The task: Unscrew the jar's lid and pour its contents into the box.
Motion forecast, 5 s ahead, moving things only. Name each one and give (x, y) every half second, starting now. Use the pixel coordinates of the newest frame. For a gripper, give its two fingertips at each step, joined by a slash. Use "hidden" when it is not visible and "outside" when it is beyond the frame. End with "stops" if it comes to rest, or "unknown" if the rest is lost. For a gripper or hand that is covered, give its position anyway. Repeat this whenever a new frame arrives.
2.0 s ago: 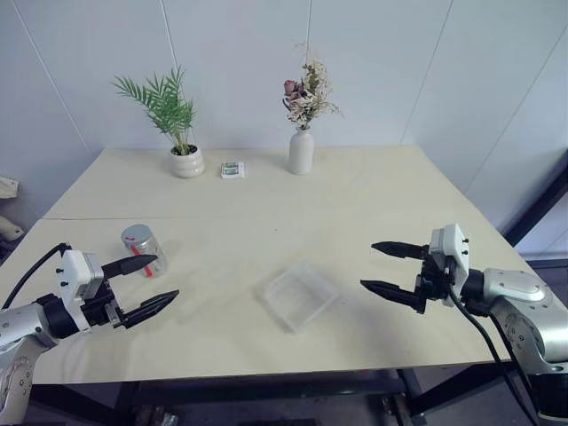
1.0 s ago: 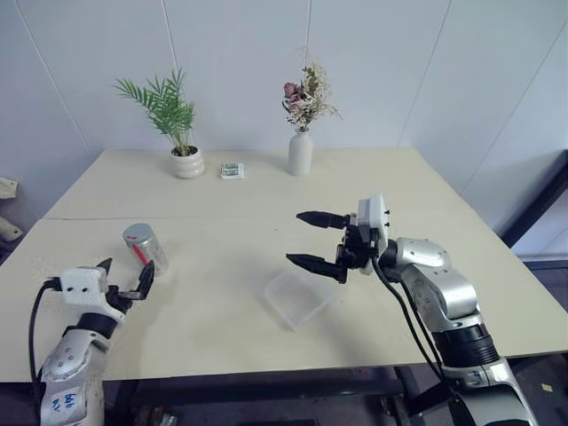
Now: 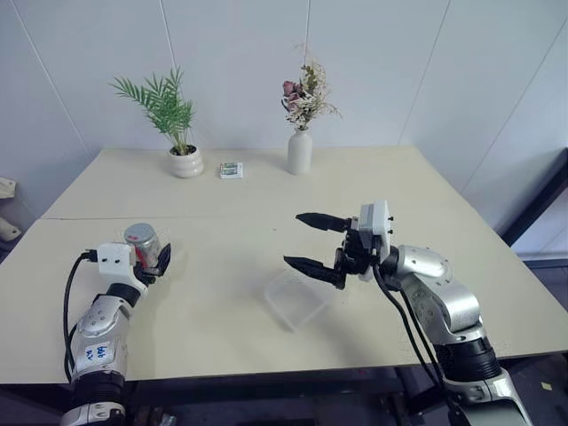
silver jar with red stripe: (146, 250) (147, 248) (207, 255) (258, 262) (264, 263) (264, 263) (267, 270) (270, 277) (272, 281) (272, 277) (270, 267)
round grey lid with red mark: (139, 233) (142, 231) (205, 235) (257, 240) (264, 241) (264, 241) (267, 248) (271, 254) (273, 258) (273, 254) (270, 245)
left gripper: (130, 241)/(169, 243) (133, 241)/(161, 243) (202, 245)/(220, 255) (261, 248)/(271, 265) (266, 249)/(274, 267) (266, 249)/(274, 267) (270, 255)/(277, 277) (274, 260)/(280, 286) (276, 263)/(282, 291) (276, 261)/(283, 288) (272, 252)/(281, 274)
right gripper: (296, 217)/(283, 257) (291, 226)/(283, 270) (284, 224)/(268, 260) (280, 223)/(256, 251) (271, 224)/(246, 252) (264, 228)/(245, 255) (262, 234)/(254, 262) (261, 239)/(263, 270) (259, 240)/(267, 272) (259, 223)/(264, 263) (250, 221)/(246, 261)

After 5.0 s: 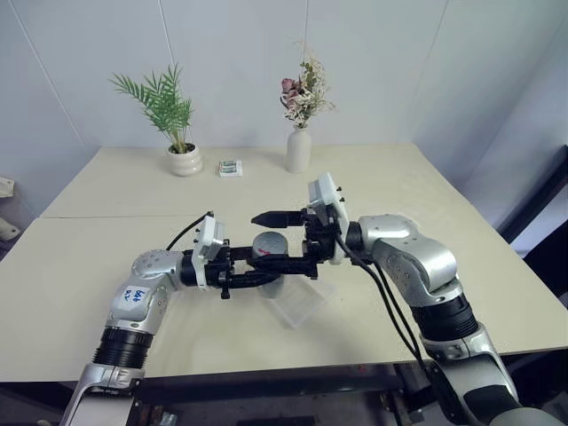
right gripper: (250, 221)/(246, 261) (255, 222)/(246, 258) (264, 220)/(255, 255) (290, 215)/(280, 246) (303, 212)/(292, 239) (270, 218)/(259, 249) (257, 225)/(247, 258) (260, 221)/(248, 253) (298, 210)/(287, 241) (335, 203)/(319, 225) (278, 209)/(264, 241)

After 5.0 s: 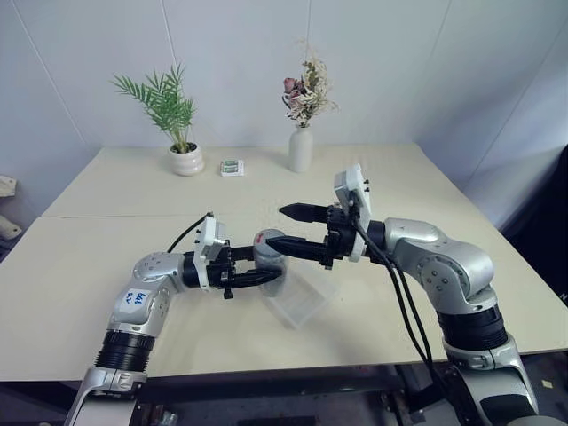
silver jar with red stripe: (271, 264) (271, 264) (272, 264) (272, 264) (272, 264) (272, 264) (269, 263) (265, 262) (261, 260) (264, 254) (265, 251)
round grey lid with red mark: (271, 242) (271, 242) (272, 241) (272, 241) (272, 241) (272, 241) (316, 243) (371, 246) (426, 249) (418, 273) (415, 277)
left gripper: (273, 251)/(282, 272) (274, 251)/(283, 272) (274, 251)/(283, 272) (274, 251)/(283, 272) (275, 251)/(284, 272) (275, 251)/(284, 272) (272, 250)/(281, 270) (267, 248)/(277, 268) (263, 247)/(272, 265) (265, 242)/(275, 260) (268, 239)/(276, 258)
right gripper: (278, 209)/(264, 241) (264, 221)/(250, 255) (265, 222)/(253, 254) (268, 222)/(256, 253) (269, 223)/(258, 254) (270, 224)/(260, 255) (312, 232)/(302, 254) (367, 238)/(355, 252) (422, 243)/(408, 251) (417, 267)/(402, 273) (420, 267)/(401, 284)

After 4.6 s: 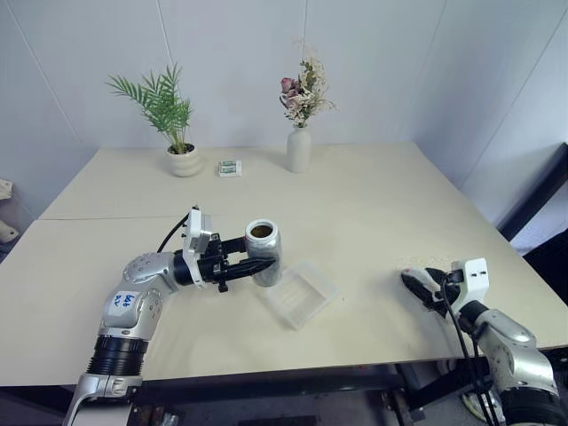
silver jar with red stripe: (264, 254) (265, 250) (267, 247) (276, 236) (309, 211) (317, 231) (286, 210) (206, 184) (142, 224) (135, 239) (133, 242)
left gripper: (265, 242)/(275, 260) (268, 239)/(277, 257) (271, 235)/(278, 254) (281, 230)/(288, 242) (315, 222)/(324, 209) (323, 233)/(330, 235) (288, 217)/(299, 207) (194, 176)/(219, 184) (129, 217)/(154, 218) (123, 231)/(149, 232) (111, 243)/(154, 246)
right gripper: (423, 268)/(400, 273) (419, 266)/(401, 286) (415, 264)/(402, 299) (410, 262)/(401, 307) (402, 257)/(389, 297) (393, 248)/(378, 283) (389, 243)/(374, 278) (366, 237)/(356, 275) (340, 237)/(336, 278) (341, 240)/(337, 281) (343, 245)/(339, 284)

